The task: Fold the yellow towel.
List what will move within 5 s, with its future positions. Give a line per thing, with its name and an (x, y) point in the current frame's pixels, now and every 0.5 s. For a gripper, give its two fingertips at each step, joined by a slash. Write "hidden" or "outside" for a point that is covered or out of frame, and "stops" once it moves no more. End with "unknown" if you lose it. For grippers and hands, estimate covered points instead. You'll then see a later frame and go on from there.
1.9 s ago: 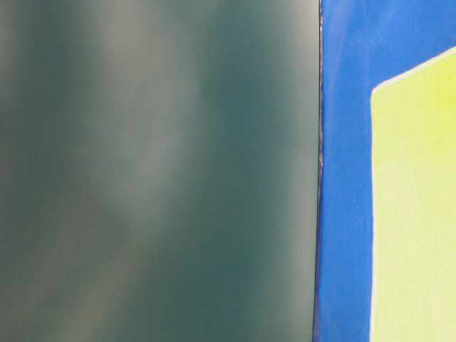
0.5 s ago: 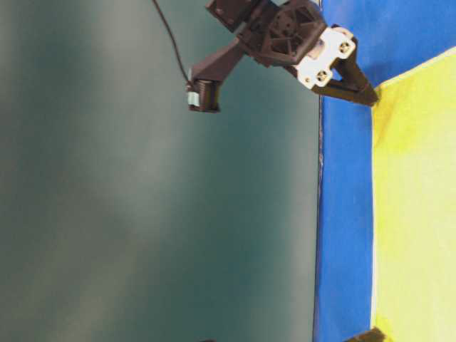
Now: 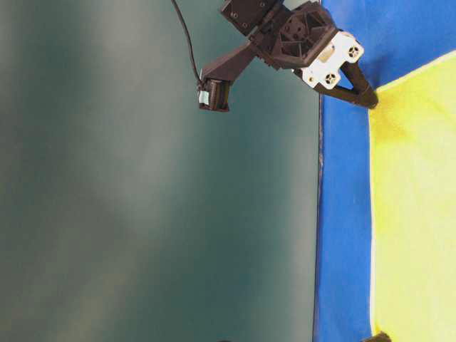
yellow towel: (415, 204) (410, 204) (401, 202) (418, 187) (439, 169) (443, 165) (443, 165) (443, 165) (445, 176) (441, 183) (430, 182)
right gripper: (373, 108)/(376, 104) (362, 101)/(366, 96) (341, 94)/(344, 89) (371, 74)/(376, 68) (432, 53)/(439, 46) (444, 51)/(453, 42) (409, 47)/(431, 29) (413, 65)/(423, 55) (432, 75)/(439, 68) (430, 78)/(436, 71) (393, 77)/(399, 70)
left gripper: (383, 333)/(390, 339) (367, 333)/(373, 339) (348, 332)/(354, 338) outside outside outside outside outside outside outside outside

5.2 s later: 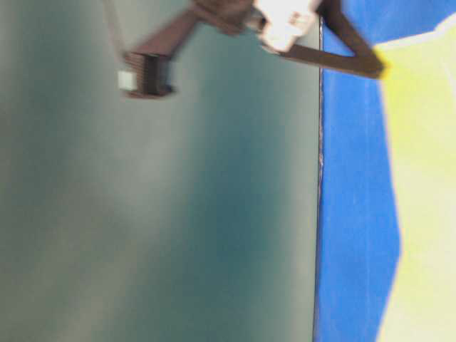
yellow towel: (425, 181) (368, 190) (347, 198) (348, 172) (360, 97) (360, 21) (380, 64) (400, 121) (405, 129) (409, 144) (409, 144)
right gripper: (378, 77)/(383, 70) (286, 71)/(292, 63) (249, 93)/(254, 86) (227, 126)/(231, 120) (217, 118)/(221, 113) (217, 44)/(221, 39) (253, 97)/(257, 91) (288, 162)/(292, 156) (289, 166)/(293, 161) (268, 157)/(273, 151) (213, 74)/(220, 68)
left gripper: outside outside outside (288, 210)/(299, 219) (286, 109)/(299, 118) outside outside (453, 148)/(455, 154) (441, 127)/(454, 132) (366, 175)/(400, 185) (255, 270)/(271, 285)

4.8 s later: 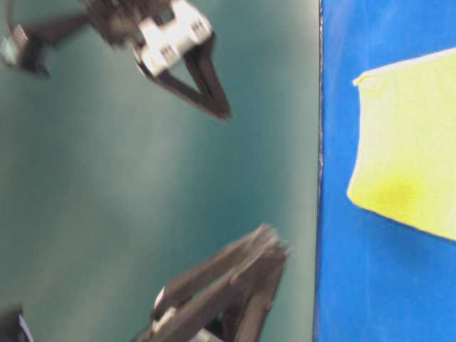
yellow towel: (409, 144) (409, 144) (409, 144) (409, 144) (406, 144) (402, 143) (398, 143) (406, 136) (417, 129) (428, 120) (430, 131)
right gripper: (224, 121)/(230, 115) (198, 13)/(206, 7) (243, 45)/(249, 39) (288, 78)/(293, 72) (314, 95)/(319, 90) (328, 101)/(333, 95) (342, 106)/(346, 101) (367, 95)/(372, 89) (394, 79)/(400, 72) (422, 65)/(430, 57) (433, 66)/(452, 55)
left gripper: (266, 227)/(286, 249) (240, 327)/(250, 332) (271, 277)/(280, 282) (303, 226)/(310, 230) (321, 202)/(327, 206) (331, 197)/(336, 201) (340, 192)/(345, 196) (371, 195)/(377, 200) (407, 200)/(415, 206) (441, 206)/(449, 214) (455, 234)/(455, 248)

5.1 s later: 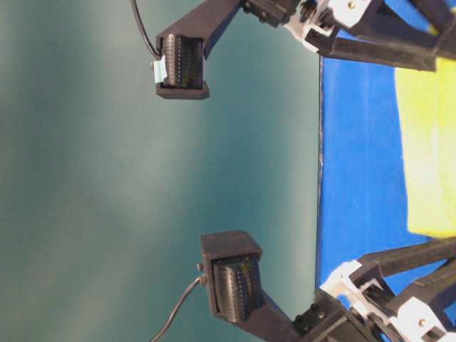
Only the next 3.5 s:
right gripper: (434, 67)/(455, 56) (323, 51)/(345, 33) outside outside outside outside outside outside
left gripper: (455, 241)/(455, 256) (383, 244)/(410, 259) (299, 328)/(308, 335) outside outside outside outside outside

